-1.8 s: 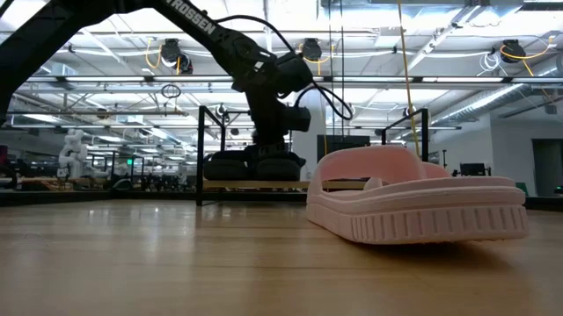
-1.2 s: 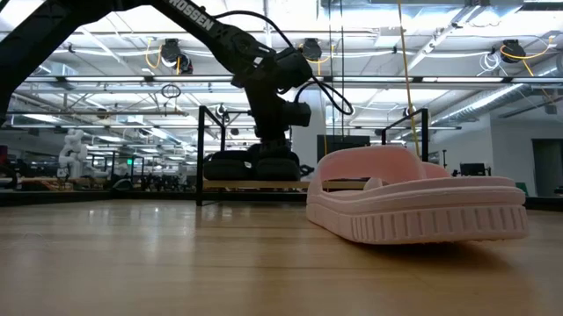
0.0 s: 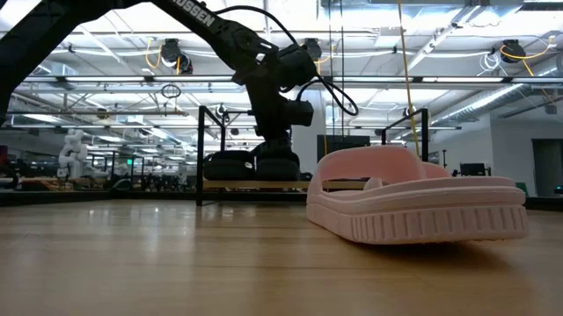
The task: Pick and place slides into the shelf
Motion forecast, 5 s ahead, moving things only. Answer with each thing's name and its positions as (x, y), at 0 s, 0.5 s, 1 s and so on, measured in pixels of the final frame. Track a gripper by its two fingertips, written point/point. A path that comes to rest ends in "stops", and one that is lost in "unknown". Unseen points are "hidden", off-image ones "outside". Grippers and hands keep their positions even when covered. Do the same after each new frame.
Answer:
robot's left gripper: (283, 156)/(284, 164) (284, 151)/(286, 160) (287, 142)/(289, 150) (274, 60)/(277, 66) (205, 27)/(210, 28) (188, 32)/(195, 31) (179, 25)/(184, 22) (176, 17)/(180, 13) stops
robot's right gripper: outside outside outside outside outside outside outside outside (382, 43)/(357, 51) (390, 103)/(370, 102) (393, 128)/(372, 125)

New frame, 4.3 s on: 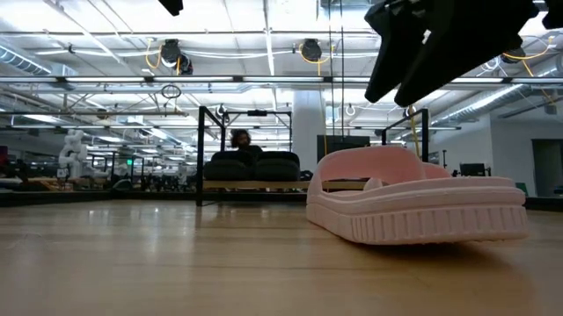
pink slide sandal: (411, 199) (411, 199) (411, 199) (416, 190) (393, 150) (347, 116) (334, 128) (334, 147) (329, 147) (325, 159) (324, 159)
robot's right gripper: (398, 99)/(374, 97) (389, 110)/(370, 109) (385, 163)/(368, 151) (375, 167)/(367, 160) (344, 130)/(344, 130) (333, 73)/(333, 73) (336, 119)/(336, 119) (331, 133)/(331, 133) (328, 134)/(328, 134) (324, 144)/(324, 144) (323, 145)/(323, 145)

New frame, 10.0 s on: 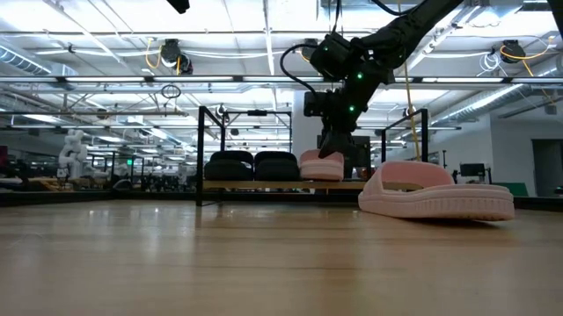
pink slide sandal: (433, 195) (433, 195) (433, 195) (433, 195) (435, 193) (429, 193) (444, 111) (400, 88) (382, 116) (381, 139) (378, 144)
robot's right gripper: (322, 153)/(322, 146) (320, 149)/(319, 141) (327, 84)/(326, 77) (412, 124)/(401, 122) (421, 176)/(412, 169) (405, 170)/(404, 168) (415, 117)/(415, 116) (396, 77)/(396, 77) (382, 106)/(382, 106) (380, 126)/(380, 126) (381, 129)/(381, 129)

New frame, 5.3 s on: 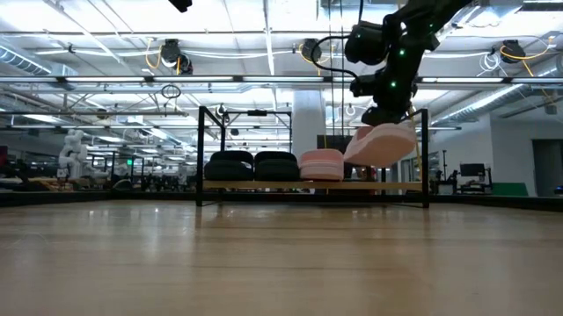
pink slide sandal: (380, 146) (376, 158) (373, 164) stops
robot's right gripper: (382, 132)/(382, 132) (381, 144)/(381, 144) (374, 155)/(374, 155) (373, 155)/(373, 154) (372, 155)/(373, 153) (372, 151)/(372, 146) (368, 148)/(369, 143) (366, 147)/(367, 142) (367, 151)/(368, 142) (368, 153)/(369, 141) (362, 143)/(362, 129)

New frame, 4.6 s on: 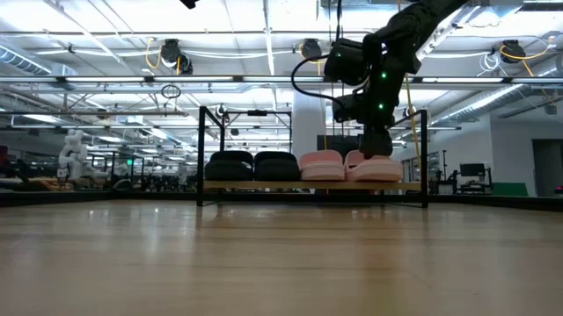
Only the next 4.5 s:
robot's left gripper: (194, 9)/(199, 3) (189, 10)/(193, 4) outside outside (137, 41)/(131, 23) (165, 93)/(160, 80) (139, 87)/(132, 74) (132, 100)/(124, 88) stops
robot's right gripper: (367, 153)/(367, 141) (362, 132)/(362, 118) (380, 13)/(388, 22) (413, 32)/(414, 54) (419, 34)/(420, 52) (417, 57)/(414, 75) (425, 78)/(425, 94) (428, 81)/(423, 98) stops

